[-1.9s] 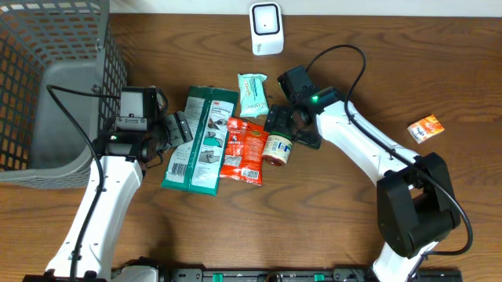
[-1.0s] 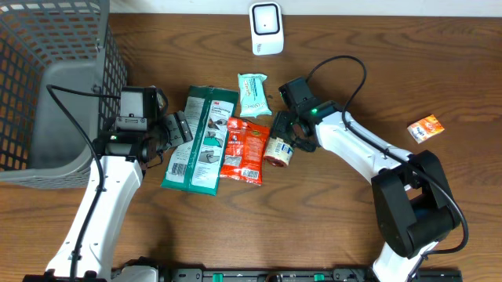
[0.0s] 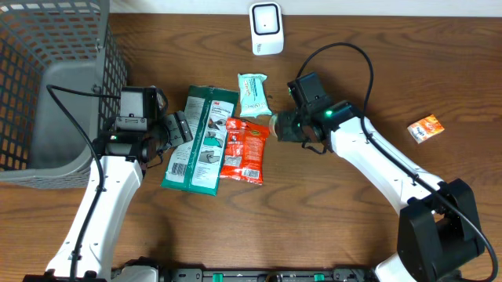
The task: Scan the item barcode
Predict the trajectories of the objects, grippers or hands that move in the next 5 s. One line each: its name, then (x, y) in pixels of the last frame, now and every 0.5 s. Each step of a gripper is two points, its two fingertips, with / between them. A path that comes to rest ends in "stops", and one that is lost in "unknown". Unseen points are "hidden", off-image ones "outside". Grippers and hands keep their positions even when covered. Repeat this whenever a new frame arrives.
green-lidded jar: (286, 127) (291, 139) stops
robot's right gripper: (279, 130)/(299, 131) (282, 134)/(307, 133) (278, 116)/(310, 115) (276, 135)/(310, 134) (282, 140)/(305, 137) (280, 144)/(307, 135) (279, 146)/(305, 139) (280, 145)/(305, 138) (281, 140)/(303, 139) stops

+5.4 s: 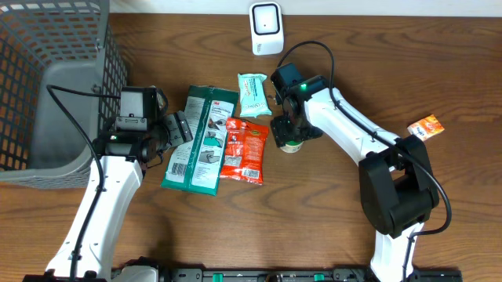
green-lidded jar: (292, 137) (292, 138) (292, 138) (293, 139) hidden (260, 16) (263, 15) (268, 15) (271, 14) hidden (386, 131)
robot's right gripper: (280, 142)/(303, 137) (278, 142)/(306, 136) (278, 139)/(303, 134) (279, 143)/(303, 138) (278, 121)/(300, 116) (258, 30)/(282, 25) outside (261, 2)/outside (274, 17)/(298, 12) (336, 106)/(359, 105) (376, 132)/(397, 138)

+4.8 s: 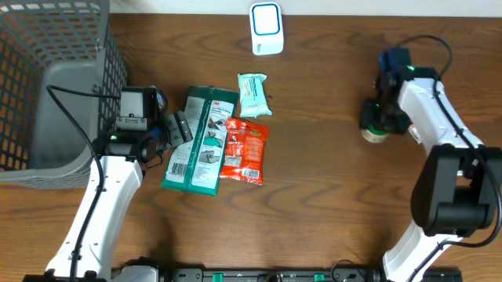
green-lidded jar: (378, 126) (392, 133) (394, 133) hidden (394, 133) hidden hidden (394, 133) stops
mint green wipes packet: (253, 95) (253, 95) (253, 95) (255, 96) (271, 102) (289, 109) (289, 109) (290, 110) (296, 112) (307, 110) (303, 111)
robot's right gripper: (365, 126)/(387, 129) (370, 133)/(407, 140) (318, 70)/(347, 72) (247, 101)/(269, 95) (280, 95)/(280, 95) (290, 108)/(313, 106) (268, 104)/(301, 99) (277, 112)/(292, 110) (288, 113)/(295, 112) (303, 109)/(308, 110) (295, 117)/(299, 118)

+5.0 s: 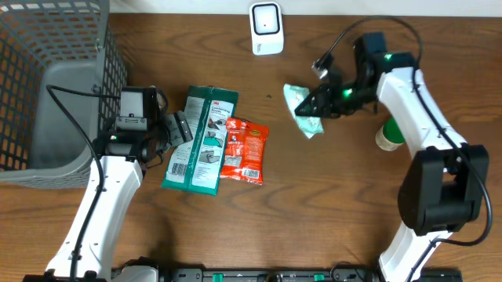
mint green wipes packet: (304, 110) (291, 133) (282, 141) (283, 139) (294, 134) (308, 130) (312, 125) (330, 120) (318, 128) (303, 136) (301, 136)
robot's right gripper: (296, 115)/(300, 115) (285, 136)/(291, 136) (280, 127)/(306, 125) (283, 139)/(283, 139) (327, 114)/(327, 114) (313, 130)/(313, 130) (312, 126)/(312, 126) (333, 122)/(333, 122) (318, 131)/(318, 131) (293, 149)/(300, 141) (292, 133)/(293, 133)

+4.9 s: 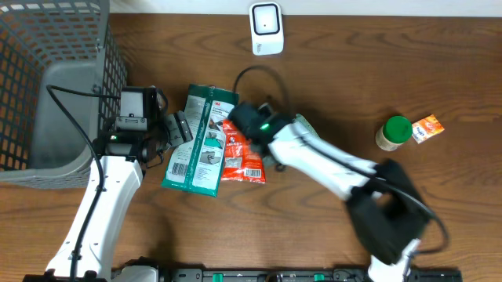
mint green wipes packet: (301, 135) (302, 140) (302, 145) (302, 146) (302, 147) (300, 149) (299, 150) (297, 151) (299, 150) (307, 142) (318, 114)
robot's right gripper: (283, 143)/(289, 139) (303, 143)/(304, 142) (296, 148)/(306, 146) (278, 171)/(287, 169) (303, 119)/(326, 115) (293, 140)/(309, 137) (295, 151)/(313, 150) (290, 139)/(310, 139) (294, 140)/(301, 139) (304, 129)/(305, 129) (317, 99)/(318, 99)

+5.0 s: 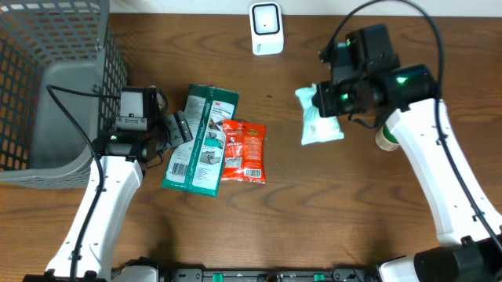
mint green wipes packet: (318, 114) hidden hidden (271, 4) (275, 6) (271, 12) (264, 19) (257, 17) (273, 14) (343, 41) (400, 73)
robot's right gripper: (317, 99)/(318, 99) (323, 68)/(324, 68) (280, 20)/(282, 19) outside outside outside (253, 11)/(254, 11) (253, 7)/(254, 6) outside (336, 17)/(338, 16) (411, 63)/(413, 63)

